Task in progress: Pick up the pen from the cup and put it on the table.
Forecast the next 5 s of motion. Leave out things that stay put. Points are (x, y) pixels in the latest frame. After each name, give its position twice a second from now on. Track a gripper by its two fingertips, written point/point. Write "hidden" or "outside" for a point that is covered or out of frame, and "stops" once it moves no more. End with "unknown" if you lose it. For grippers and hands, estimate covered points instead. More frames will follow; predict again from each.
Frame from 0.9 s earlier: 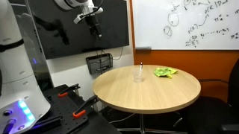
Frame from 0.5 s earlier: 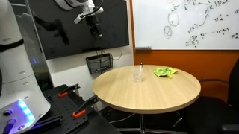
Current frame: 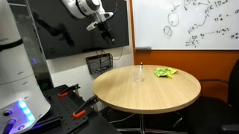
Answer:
gripper: (114, 44)/(108, 44) (126, 52)/(121, 51) (134, 61)/(129, 59) (136, 66)/(133, 65) (138, 69)/(137, 68) (138, 70)/(137, 69) (140, 72)/(138, 71) (140, 71)/(138, 71) (140, 70)/(140, 70) (139, 69)/(139, 69) (141, 70)/(139, 69)

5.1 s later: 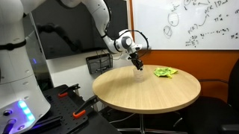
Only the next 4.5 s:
white pen with black cap: (141, 71) (142, 71) (142, 70) (140, 63) (139, 57) (131, 58) (127, 70) (130, 83) (134, 90) (135, 90)
gripper: (142, 70)/(139, 69) (142, 70)/(141, 69) (142, 69)/(141, 69) (141, 67)/(140, 66) (139, 56)/(139, 56) (131, 54)/(131, 54) (125, 69)/(125, 68) (129, 81)/(128, 81) (136, 80)/(134, 77) (138, 63)/(133, 59)

